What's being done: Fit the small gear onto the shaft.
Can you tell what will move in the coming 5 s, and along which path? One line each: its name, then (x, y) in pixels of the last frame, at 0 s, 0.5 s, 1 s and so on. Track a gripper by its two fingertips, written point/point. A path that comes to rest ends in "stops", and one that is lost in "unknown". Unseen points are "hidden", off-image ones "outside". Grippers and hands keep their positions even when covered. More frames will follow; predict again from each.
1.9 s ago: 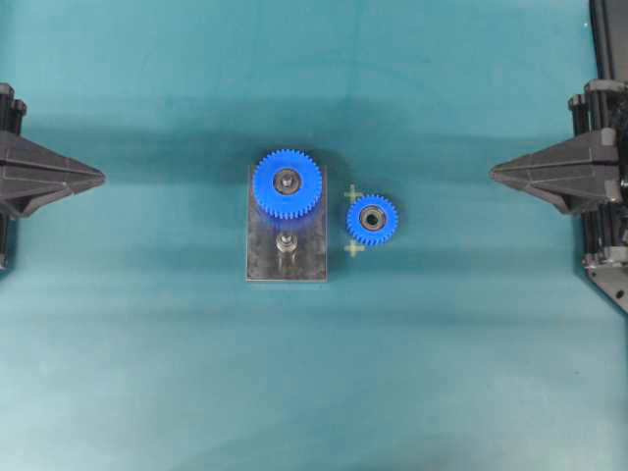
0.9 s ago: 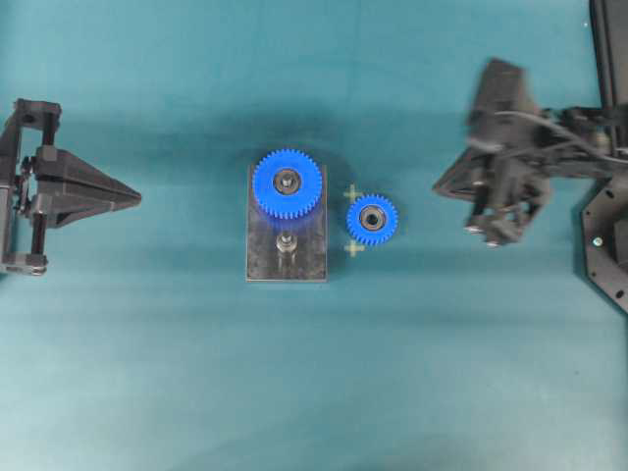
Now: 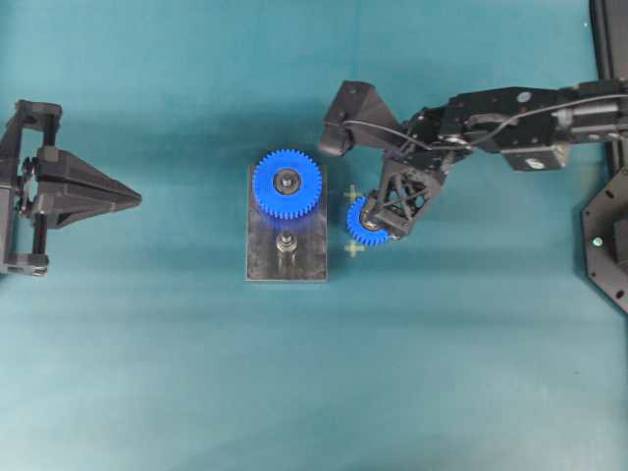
small blue gear: (372, 219) (372, 219) (369, 220) (353, 224) (323, 230) (293, 236) (286, 238) stops
robot's right gripper: (374, 223)/(397, 174) (373, 227)/(396, 179) (375, 217)/(383, 197) (358, 218)/(367, 197) (296, 221)/(305, 198) (288, 230)/(296, 207) (287, 230)/(296, 208) (284, 237)/(299, 198) (284, 214)/(284, 214) (275, 219)/(275, 219) (295, 219)/(295, 219)

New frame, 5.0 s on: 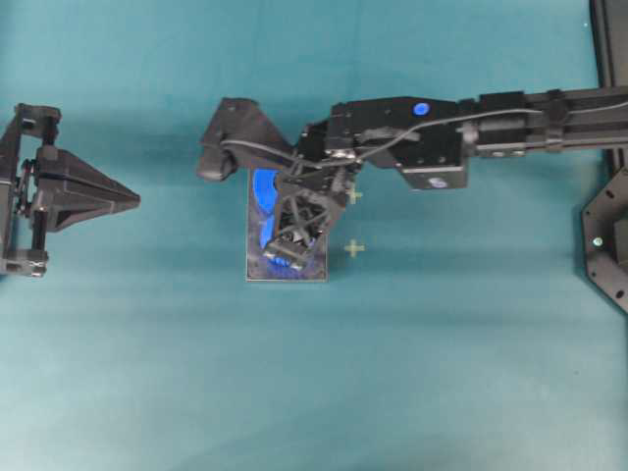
robot's right gripper: (296, 219)/(296, 219) (278, 204)/(278, 204) (281, 207)/(281, 207) (326, 231)/(326, 231) (286, 212)/(286, 212) (291, 213)/(291, 213) (323, 237)/(323, 237) (277, 212)/(278, 212) (306, 204)/(306, 204) (314, 228)/(314, 228) (280, 214)/(280, 214)

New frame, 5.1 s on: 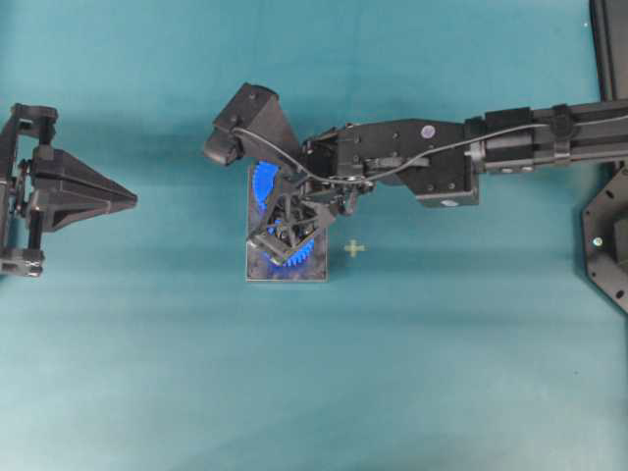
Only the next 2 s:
robot's right gripper: (281, 212)/(281, 212) (323, 251)/(323, 251) (289, 215)/(289, 215) (301, 216)/(301, 216) (328, 241)/(328, 241)

